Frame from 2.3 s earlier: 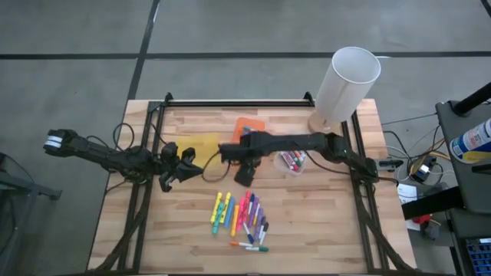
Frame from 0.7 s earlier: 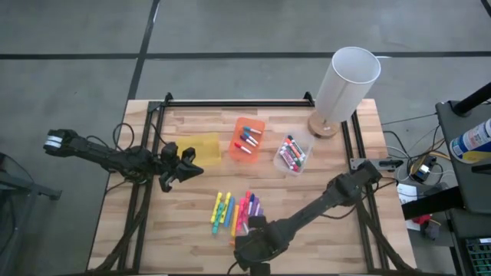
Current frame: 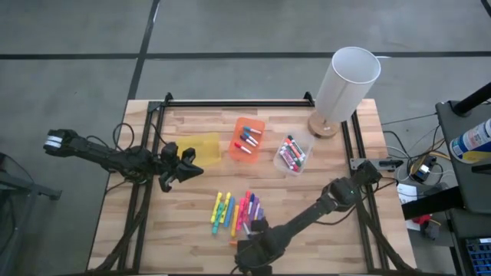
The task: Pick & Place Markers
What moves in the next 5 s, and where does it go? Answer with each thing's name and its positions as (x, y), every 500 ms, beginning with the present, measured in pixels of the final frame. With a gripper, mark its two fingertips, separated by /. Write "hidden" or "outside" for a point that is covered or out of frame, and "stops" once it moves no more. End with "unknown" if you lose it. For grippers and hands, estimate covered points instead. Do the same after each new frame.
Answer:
robot's left gripper: (202, 171)/(202, 171) (202, 171)/(202, 171) (202, 171)/(202, 171) (202, 171)/(202, 171) (202, 171)/(202, 171) (203, 173)/(203, 173) (205, 185)/(205, 185) (206, 188)/(206, 188) (207, 225)/(207, 225) (219, 241)/(219, 241) (218, 241)/(218, 241)
robot's right gripper: (257, 253)/(256, 247) (260, 250)/(260, 245) (256, 248)/(256, 247) (252, 234)/(252, 234) (247, 239)/(247, 239) (232, 258)/(235, 251) (234, 261)/(237, 254) (245, 257)/(247, 250) (267, 223)/(269, 217) (267, 220)/(268, 216) (237, 227)/(237, 225)

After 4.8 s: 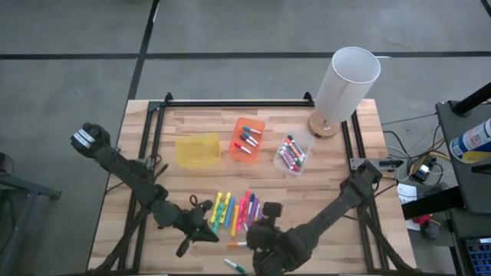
white marker with green cap: (235, 266) (235, 266) (235, 266) (235, 266) (235, 266) (235, 266) (235, 266) (235, 266) (235, 266) (237, 261) (238, 244)
robot's left gripper: (218, 242)/(218, 242) (217, 240)/(217, 240) (216, 240)/(216, 240) (217, 237)/(217, 237) (221, 232)/(221, 232) (226, 229)/(225, 231) (233, 253)/(231, 258) (234, 263)/(232, 268) (232, 262)/(230, 267) (233, 262)/(233, 262) (234, 250)/(234, 250)
robot's right gripper: (253, 223)/(253, 221) (213, 234)/(213, 232) (195, 222)/(194, 220) (206, 186)/(206, 184) (257, 180)/(256, 178) (277, 185)/(276, 184) (279, 188)/(278, 187) stops

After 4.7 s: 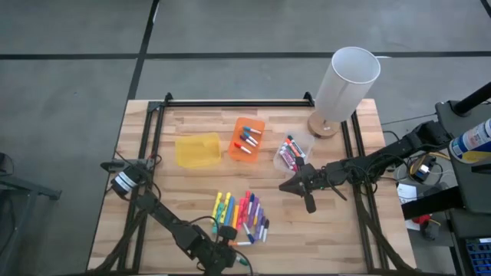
white marker with green cap: (238, 258) (238, 235) (240, 186) (239, 147) (239, 135) (240, 136) (243, 140) (247, 146) (251, 150) stops
robot's left gripper: (234, 259)/(234, 259) (233, 234)/(233, 234) (235, 185)/(235, 185) (235, 143)/(235, 144) (238, 133)/(239, 133) (237, 139)/(237, 139) (242, 142)/(242, 143) (241, 140)/(245, 143) (242, 153)/(245, 159) (232, 209)/(232, 216) (239, 227)/(239, 234)

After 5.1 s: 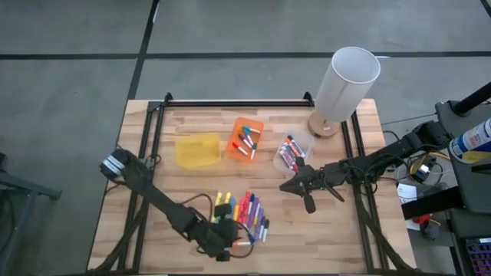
white marker with orange cap: (239, 244) (239, 244) (239, 244) (239, 243) (239, 241) (238, 232) (238, 203) (239, 158) (239, 131) (242, 129) (247, 136)
robot's left gripper: (241, 231)/(241, 238) (241, 242)/(241, 249) (240, 241)/(239, 247) (239, 241)/(239, 245) (239, 241)/(239, 242) (242, 235)/(242, 236) (238, 204)/(238, 205) (238, 154)/(239, 155) (236, 125)/(237, 125) (242, 130)/(243, 131) (243, 135)/(244, 136)

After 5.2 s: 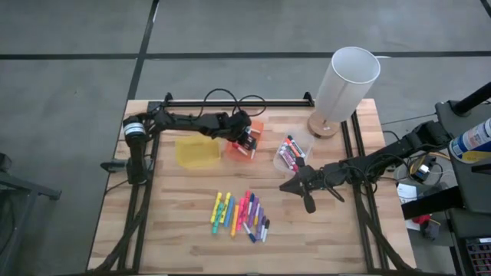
white marker with blue cap: (249, 232) (249, 232) (249, 232) (249, 232) (249, 232) hidden hidden hidden hidden (247, 195) (246, 158)
robot's left gripper: (241, 134)/(245, 137) (245, 137)/(249, 142) (247, 180)/(247, 187) (242, 225)/(238, 232) (245, 233)/(241, 239) (249, 233)/(244, 239) (251, 229)/(247, 235) (248, 233)/(247, 234) (246, 227)/(246, 227) (246, 193)/(246, 194) (244, 152)/(244, 153)

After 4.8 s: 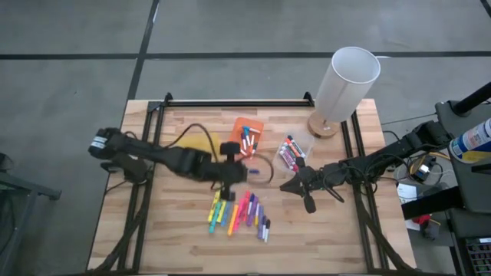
white marker with blue cap: (248, 171) (244, 139) (242, 133) (242, 137) (246, 139) (249, 142) (249, 142) (249, 144) (249, 144) hidden (249, 144)
robot's left gripper: (246, 169)/(246, 170) (242, 138)/(242, 139) (240, 134)/(241, 135) (240, 137)/(240, 138) (245, 138)/(245, 139) (247, 141)/(248, 141) (246, 138)/(247, 139) (243, 135)/(246, 139) (247, 137)/(249, 143) (253, 173)/(253, 179) (249, 212)/(247, 220)

